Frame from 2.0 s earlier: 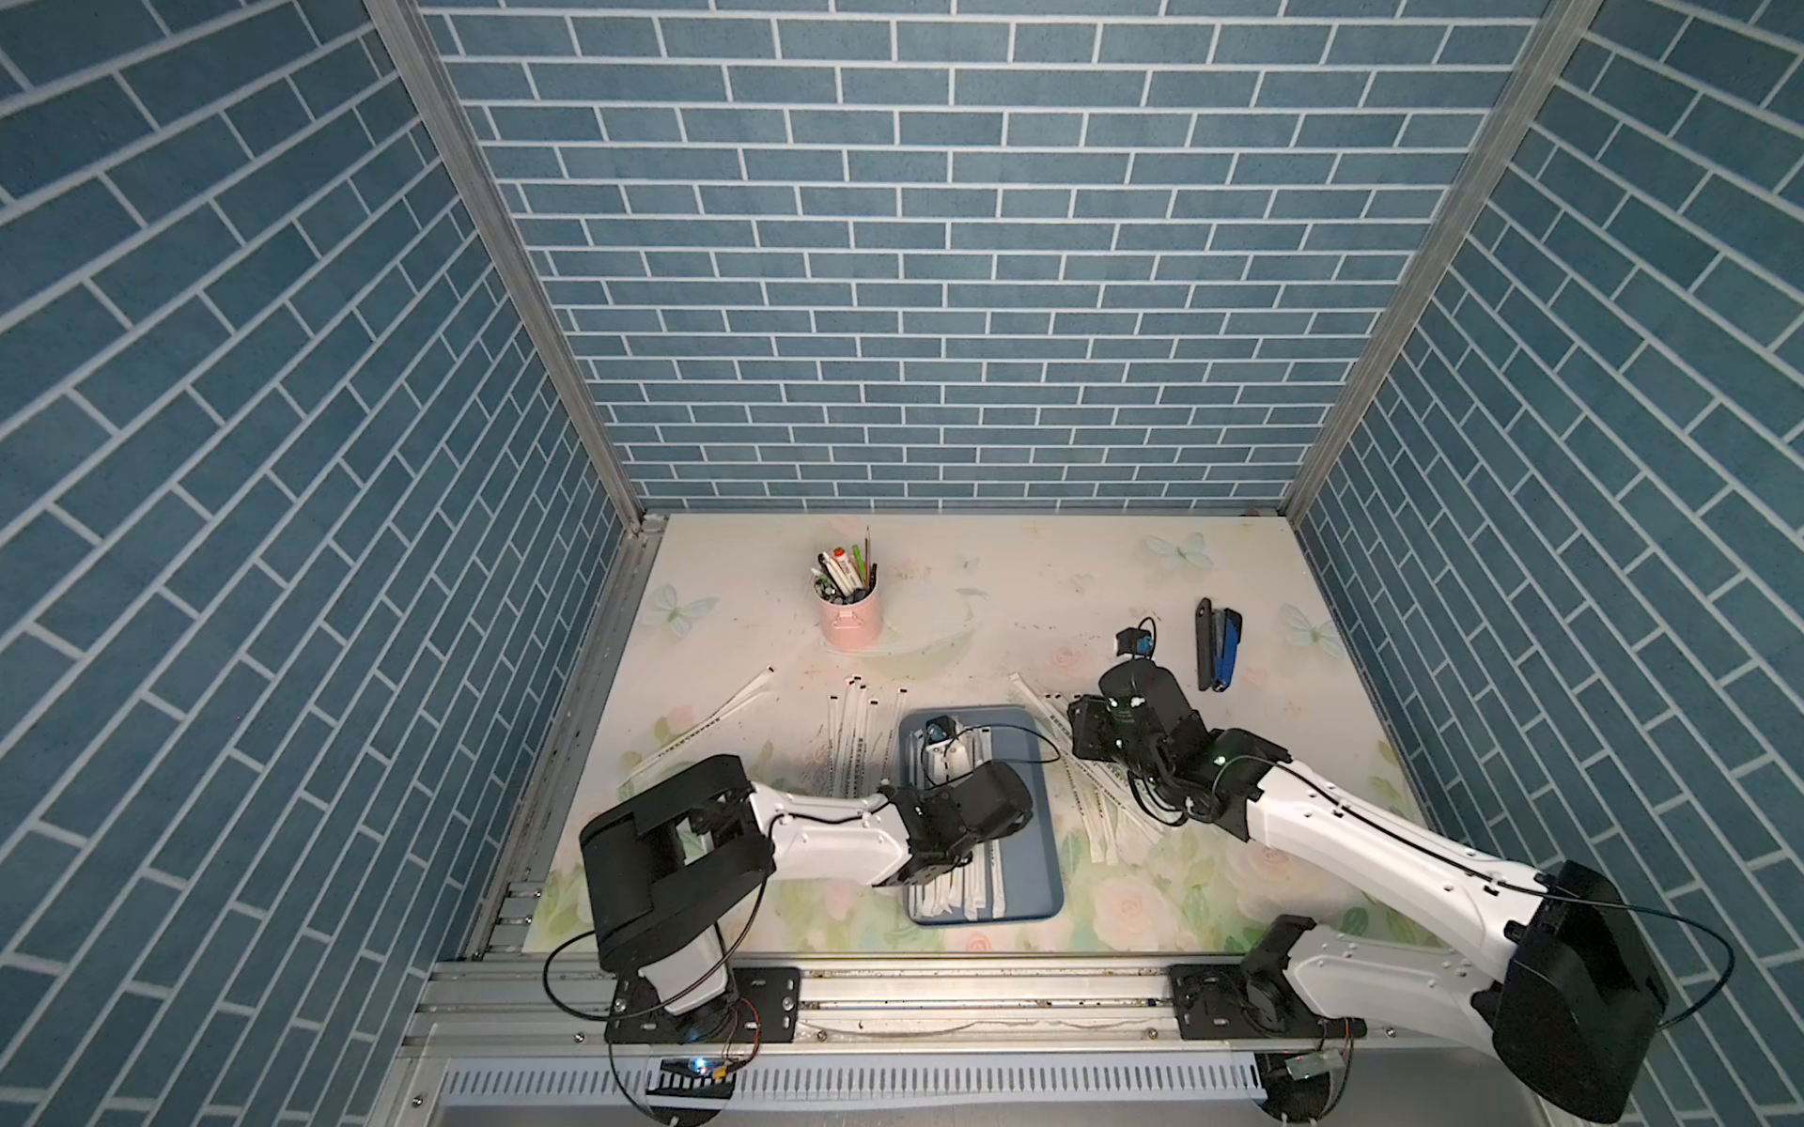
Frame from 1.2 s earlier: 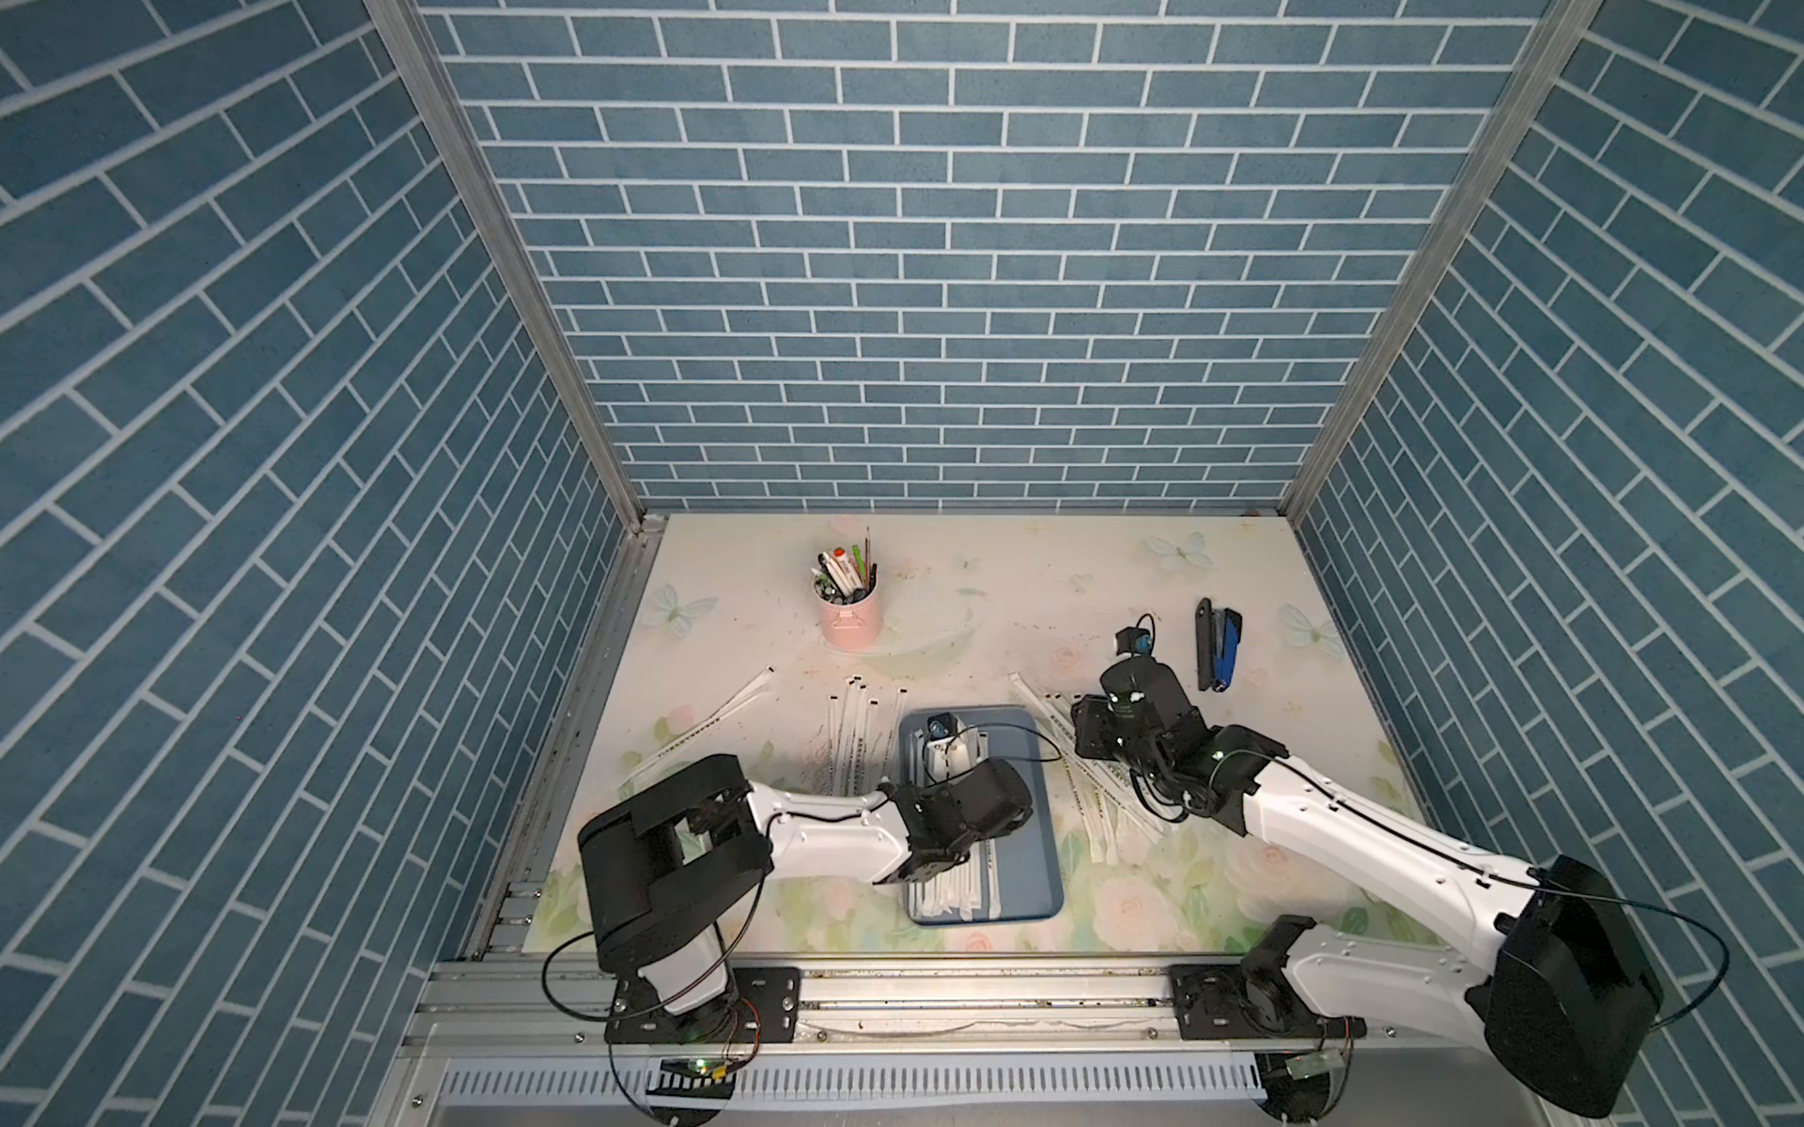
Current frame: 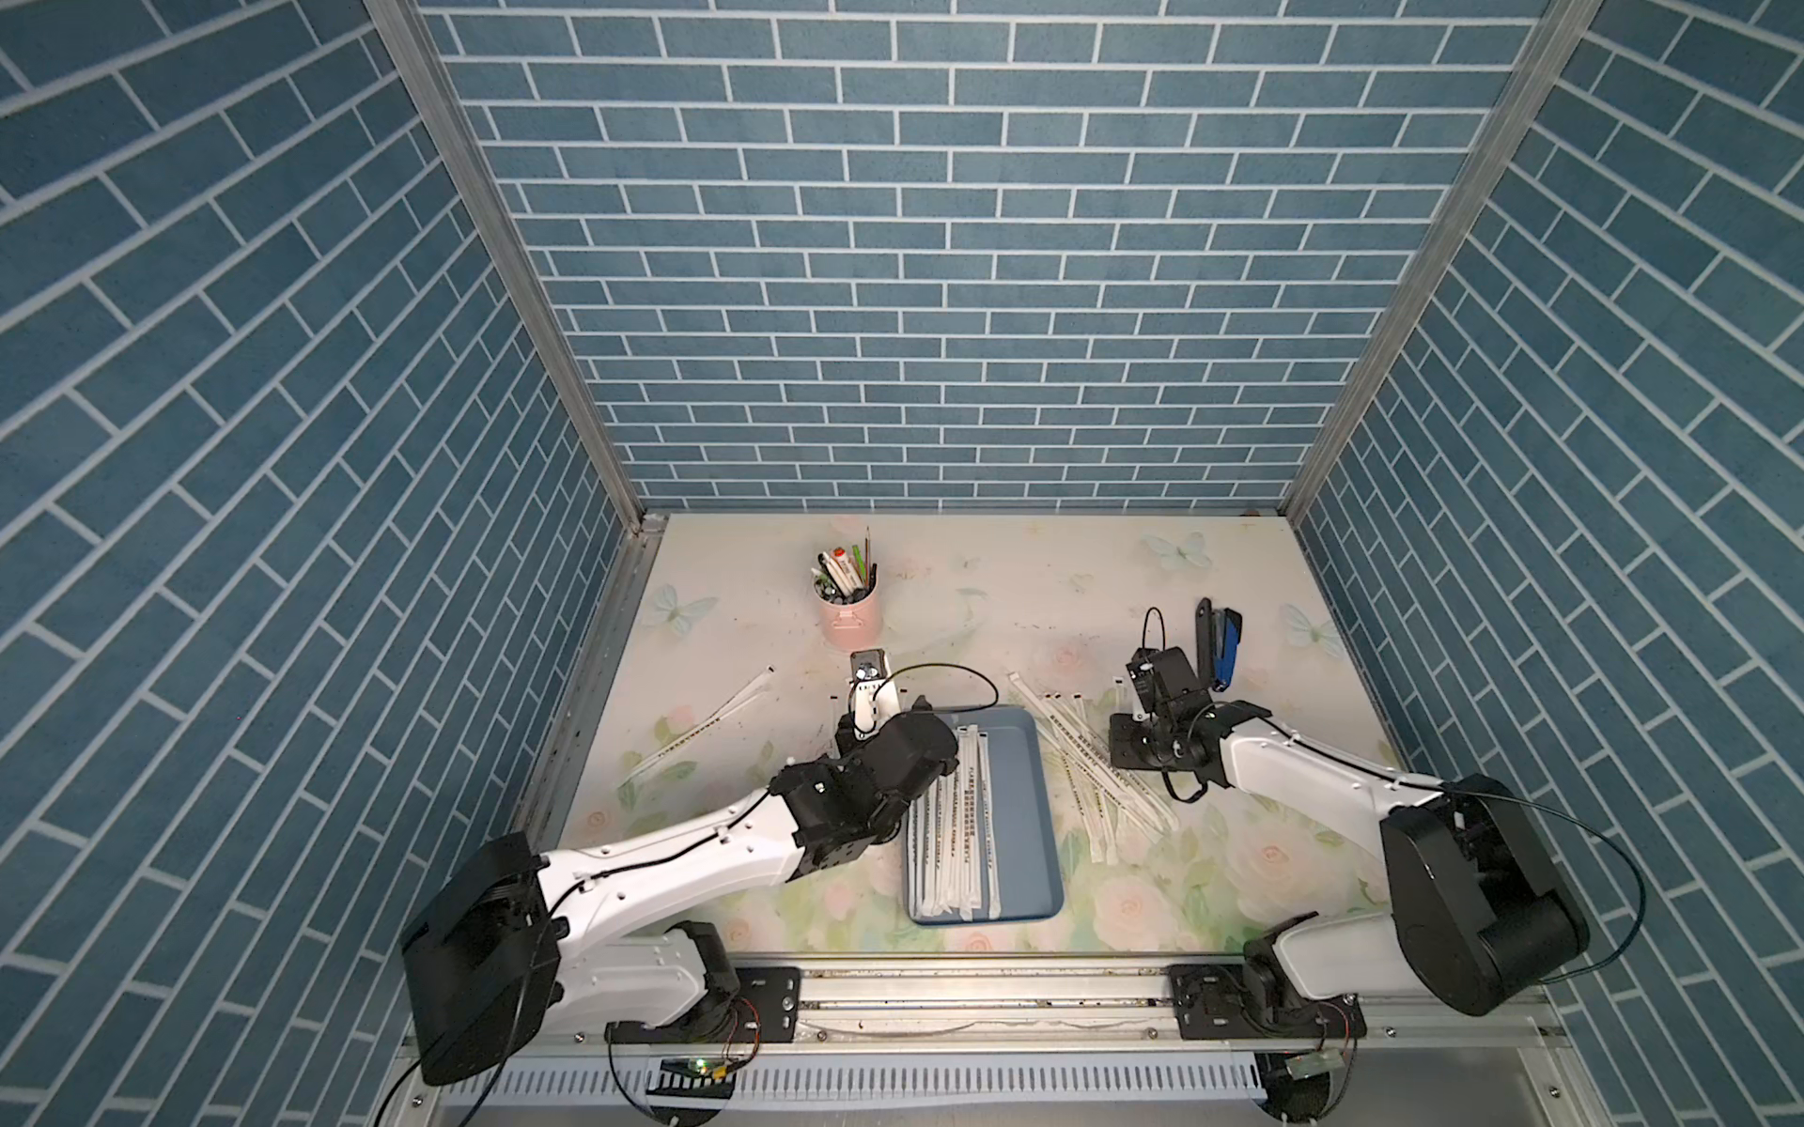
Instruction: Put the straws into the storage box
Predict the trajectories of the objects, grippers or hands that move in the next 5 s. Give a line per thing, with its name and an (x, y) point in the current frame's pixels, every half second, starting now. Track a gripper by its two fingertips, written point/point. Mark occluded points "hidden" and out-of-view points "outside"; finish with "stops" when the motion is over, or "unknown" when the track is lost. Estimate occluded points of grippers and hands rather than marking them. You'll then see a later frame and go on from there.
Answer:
paper-wrapped straw: (1102, 764) (1105, 764) (1111, 759) (1065, 770) (1018, 797) (1003, 816) stops
paper-wrapped straw: (1088, 761) (1088, 761) (1096, 769) (1096, 769) (1096, 769) (1096, 769) (1096, 769) (1096, 769) (1096, 769) (1103, 768) (1124, 755)
robot's left gripper: (879, 707)/(924, 701) (880, 710)/(925, 705) (885, 713)/(929, 708) (859, 713)/(901, 703) (844, 724)/(885, 713) (851, 732)/(891, 722) (851, 733)/(892, 722) (879, 707)/(918, 703) (914, 705)/(954, 703) (923, 698)/(965, 694) (941, 688)/(983, 686)
robot's right gripper: (1113, 744)/(1130, 745) (1104, 754)/(1118, 754) (1109, 750)/(1114, 749) (1060, 747)/(1063, 747) (998, 798)/(1002, 798) (992, 804)/(998, 805) (987, 802)/(1002, 804) (1050, 739)/(1064, 741) (1110, 740)/(1128, 741) (1107, 747)/(1119, 747) (1123, 748)/(1124, 748)

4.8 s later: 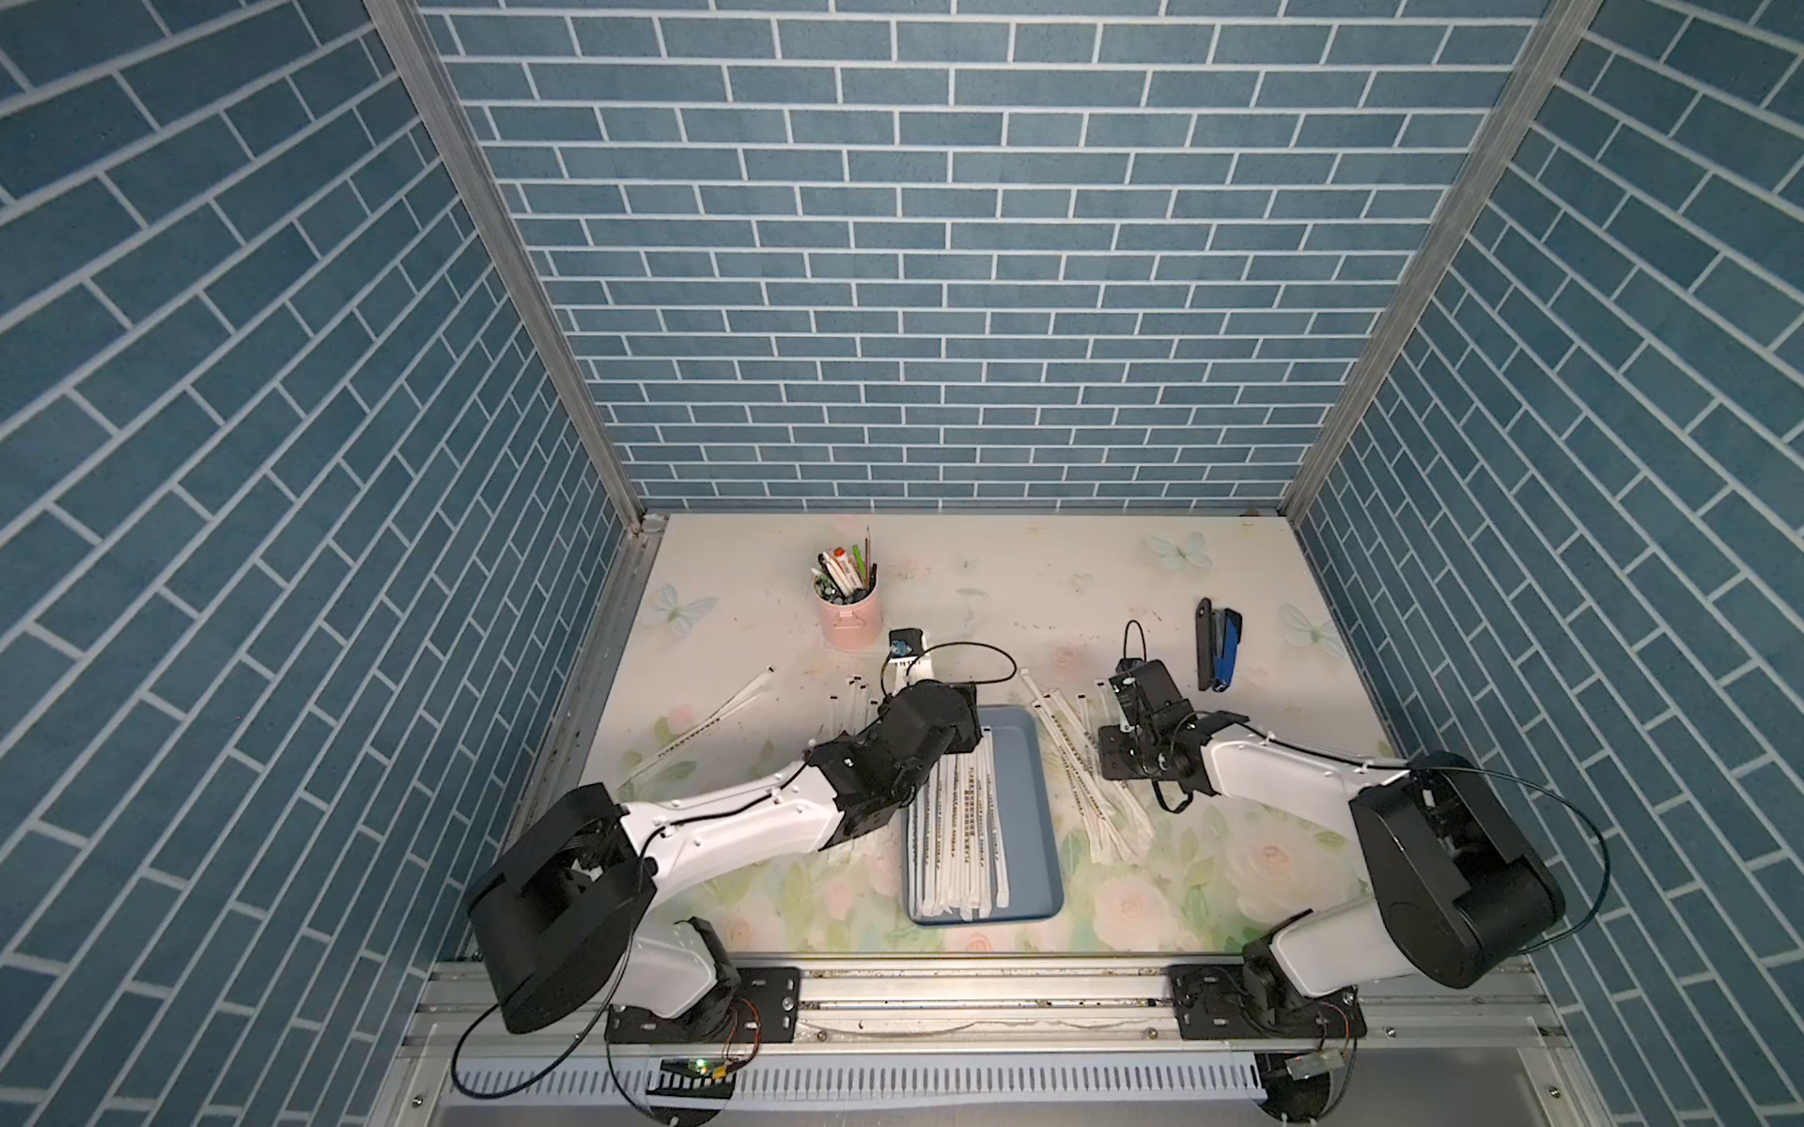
paper-wrapped straw: (1113, 766) (1139, 738) (1147, 693) (1063, 718) (1041, 756) (1022, 791) (1016, 810) stops
robot's left gripper: (932, 691)/(975, 688) (953, 680)/(994, 678) (958, 675)/(999, 673) (939, 683)/(980, 681) (913, 691)/(954, 687) (887, 704)/(929, 698) (882, 708)/(923, 701) (882, 710)/(923, 703) (883, 710)/(924, 704) (930, 699)/(972, 698) (948, 705)/(989, 706)
robot's right gripper: (1116, 751)/(1118, 751) (1131, 717)/(1131, 717) (1140, 680)/(1141, 680) (1061, 707)/(1062, 707) (1030, 741)/(1030, 741) (1010, 773)/(1011, 773) (1007, 793)/(1010, 794) (999, 795)/(1003, 795) (997, 789)/(1011, 791) (1107, 733)/(1127, 735) (1093, 754)/(1110, 753)

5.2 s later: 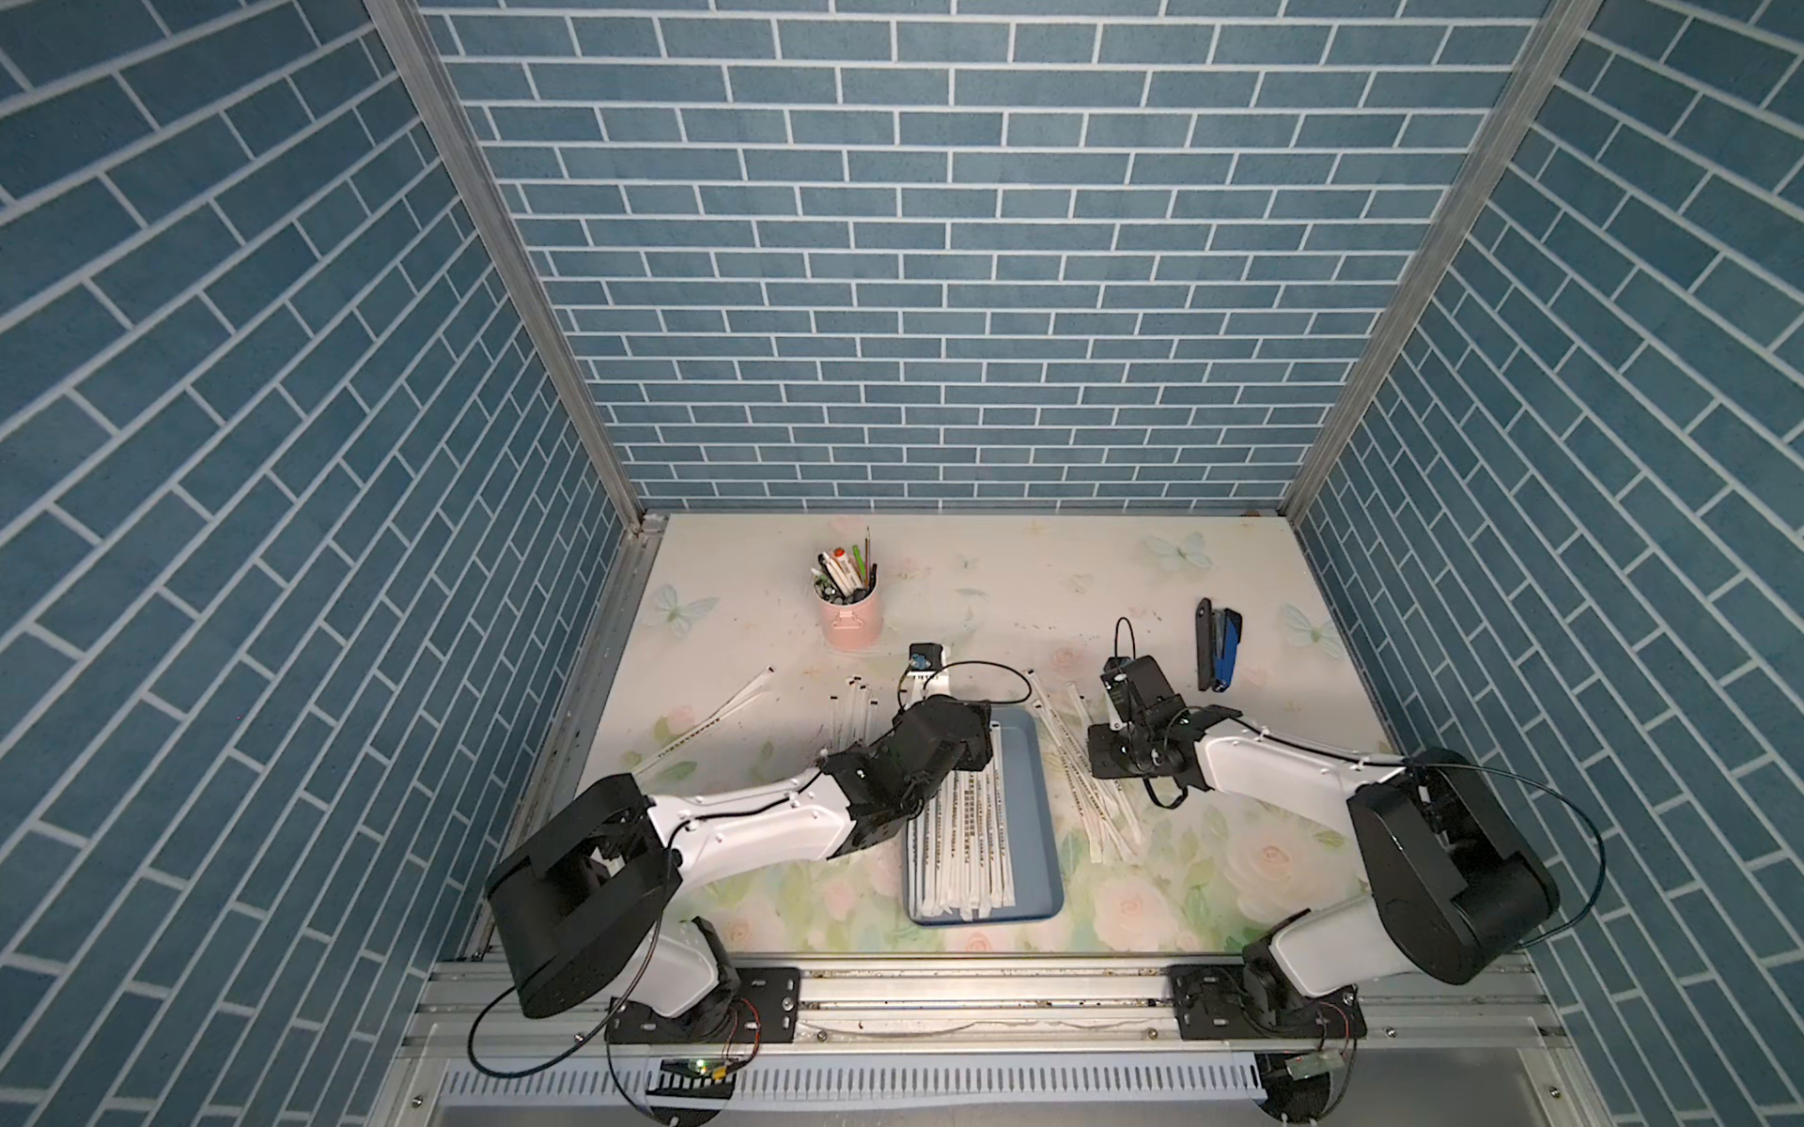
paper-wrapped straw: (1105, 769) (1122, 764) (1090, 773) (1013, 801) (1018, 817) stops
robot's left gripper: (948, 705)/(989, 706) (944, 702)/(986, 702) (922, 699)/(964, 697) (854, 711)/(895, 702) (850, 722)/(891, 712) (851, 723)/(892, 713) (780, 711)/(813, 698) (807, 743)/(826, 737) (819, 738)/(835, 734) (822, 737)/(824, 736) (802, 714)/(804, 714)
robot's right gripper: (1098, 752)/(1108, 751) (1117, 746)/(1120, 745) (1100, 737)/(1103, 737) (1013, 798)/(1014, 798) (1017, 810)/(1019, 810) (1006, 808)/(1016, 810) (989, 745)/(1008, 747) (1021, 747)/(1040, 748) stops

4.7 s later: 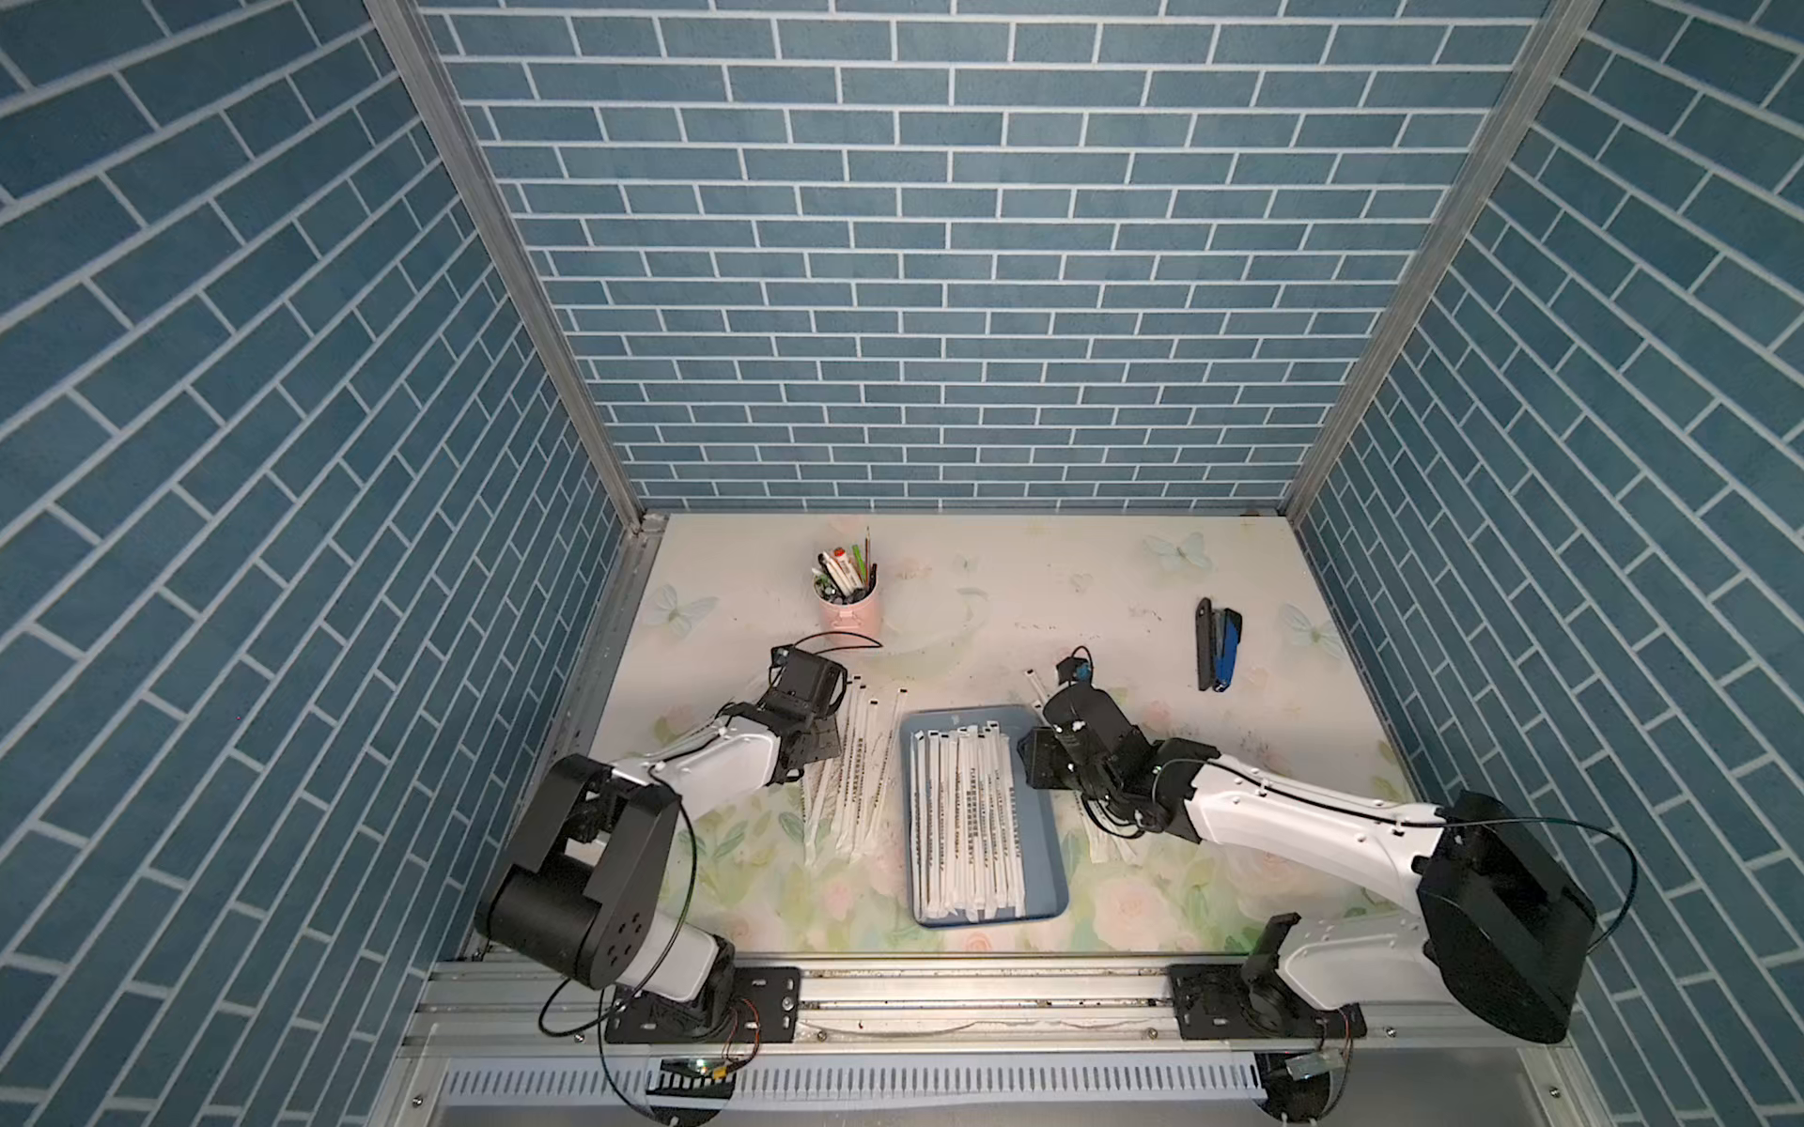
robot's left gripper: (805, 735)/(807, 735) (792, 722)/(816, 717) (794, 755)/(817, 749) (799, 751)/(803, 749) (785, 746)/(806, 740) (797, 755)/(802, 753) (800, 718)/(802, 717) (871, 709)/(883, 706) (784, 760)/(809, 752) (805, 748)/(809, 747) (804, 712)/(806, 711)

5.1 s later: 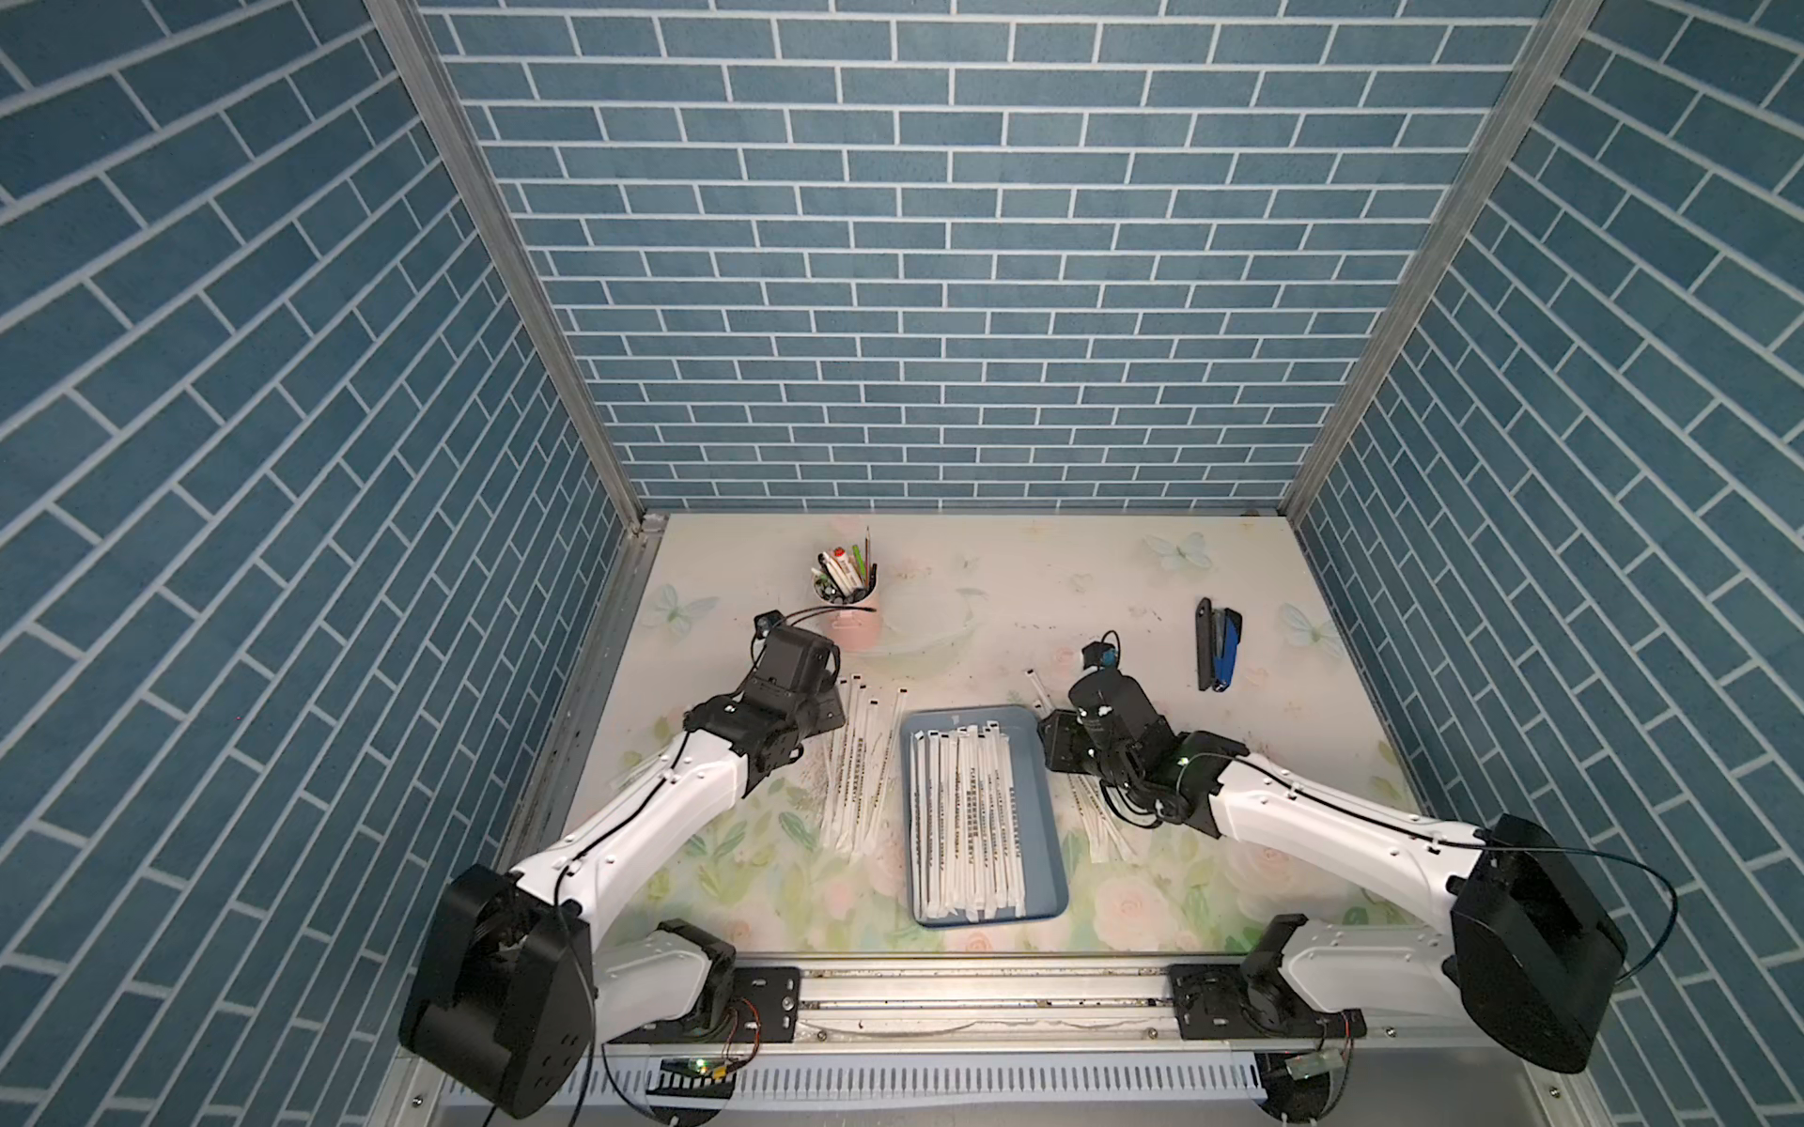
paper-wrapped straw: (829, 772) (829, 772) (829, 772) (829, 772) (813, 754) (901, 743) (1009, 789) (1026, 809) stops
robot's left gripper: (814, 699)/(816, 699) (889, 717)/(905, 713) (792, 738)/(824, 729) (805, 738)/(832, 731) (809, 737)/(811, 737) (875, 689)/(877, 688) (1002, 773)/(1004, 772) (1024, 793)/(1026, 793) (1023, 795)/(1030, 794) (996, 754)/(1034, 752) (918, 658)/(958, 657)
robot's right gripper: (1039, 727)/(1057, 729) (1062, 705)/(1081, 707) (1058, 710)/(1076, 712) (1055, 714)/(1074, 716) (1054, 714)/(1073, 716) (1058, 712)/(1076, 714) (1095, 689)/(1113, 693) (1100, 695)/(1119, 699) (1100, 699)/(1119, 702) (1107, 715)/(1126, 717) (1090, 732)/(1113, 732)

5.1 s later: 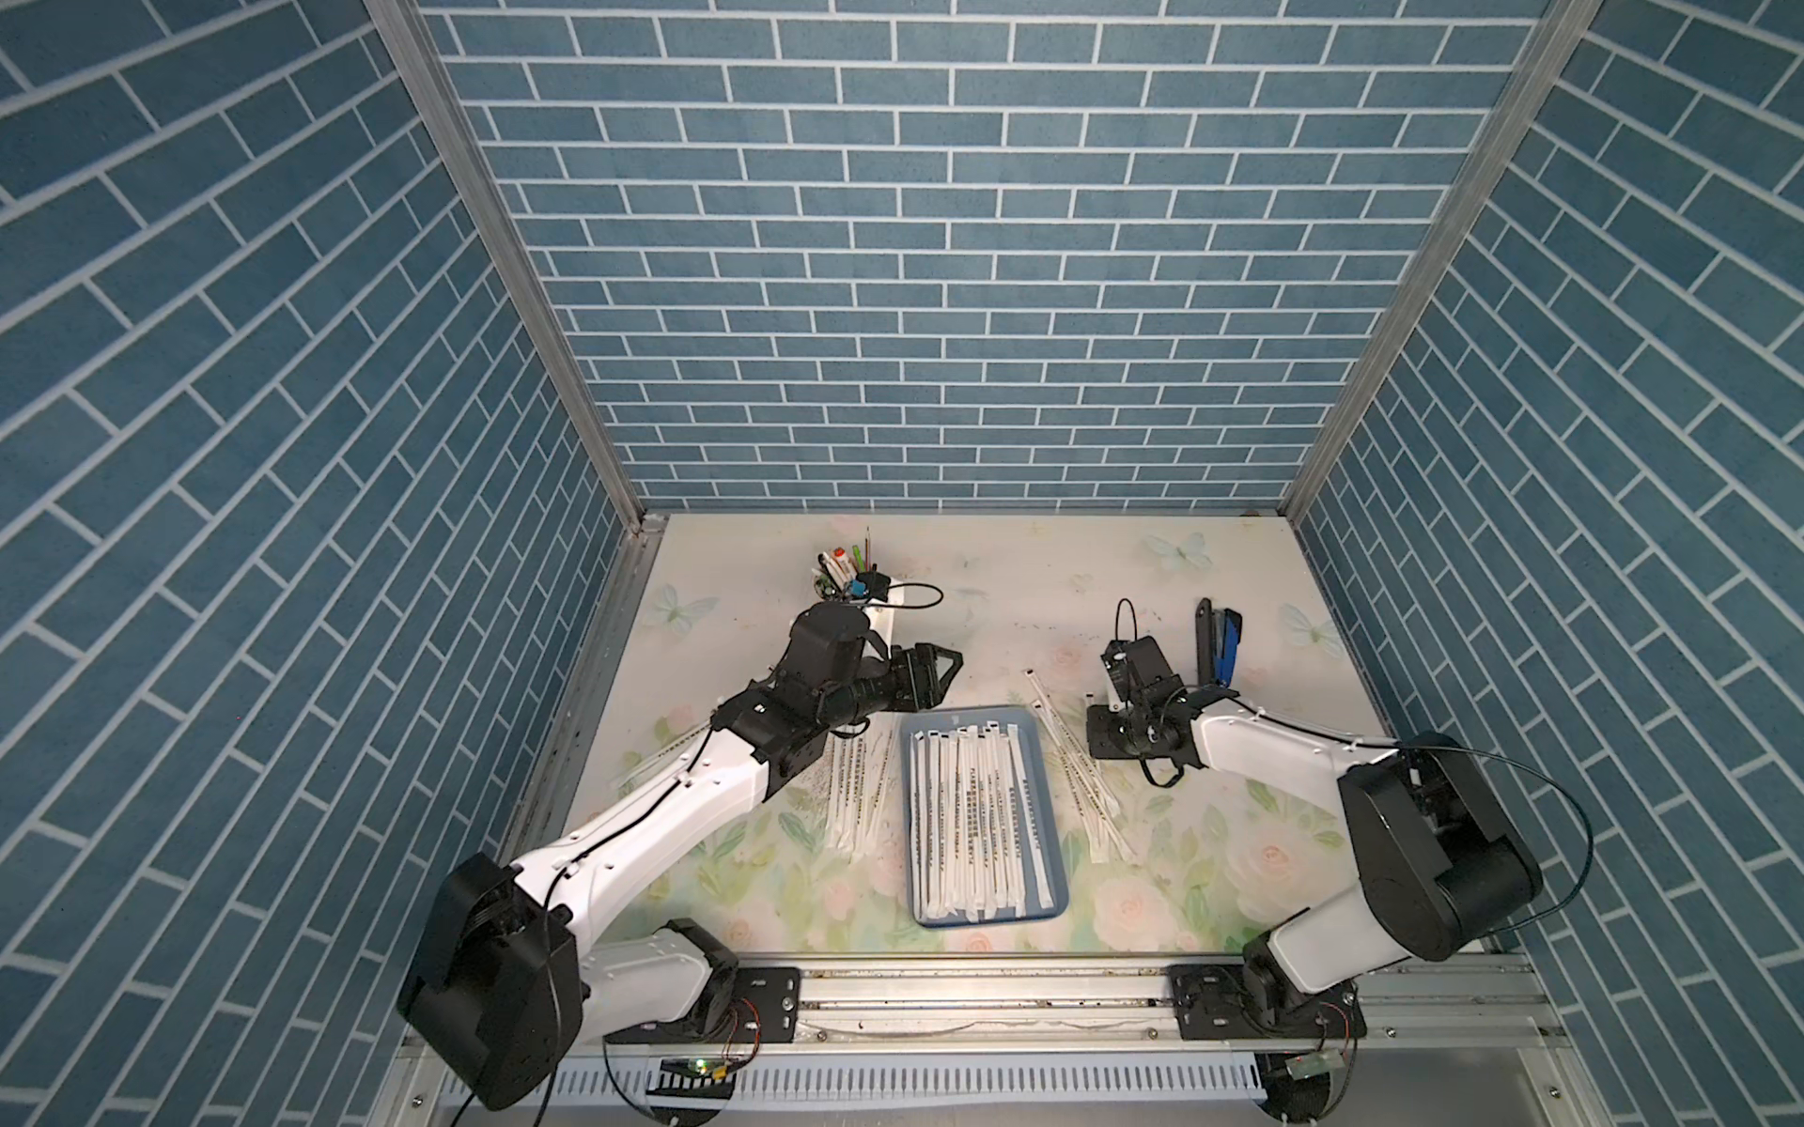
paper-wrapped straw: (1085, 778) (1089, 773) (1094, 766) (1094, 766) (1095, 765) (1113, 760) (1144, 748) (1135, 742) (1018, 789) (1019, 815) (1020, 817)
robot's left gripper: (922, 660)/(961, 659) (933, 665)/(962, 661) (950, 672)/(972, 673) (933, 671)/(962, 672) (919, 683)/(956, 686) (916, 682)/(955, 685) (913, 684)/(952, 687) (904, 681)/(943, 682) (825, 694)/(867, 685) stops
robot's right gripper: (1088, 736)/(1111, 735) (1093, 735)/(1103, 735) (1100, 715)/(1104, 715) (1097, 715)/(1108, 714) (1098, 736)/(1113, 734) (1117, 731)/(1119, 731) (1138, 708)/(1139, 708) (1140, 692)/(1141, 692) (1001, 760)/(1002, 760) (1018, 775)/(1022, 775) (1013, 773)/(1023, 773)

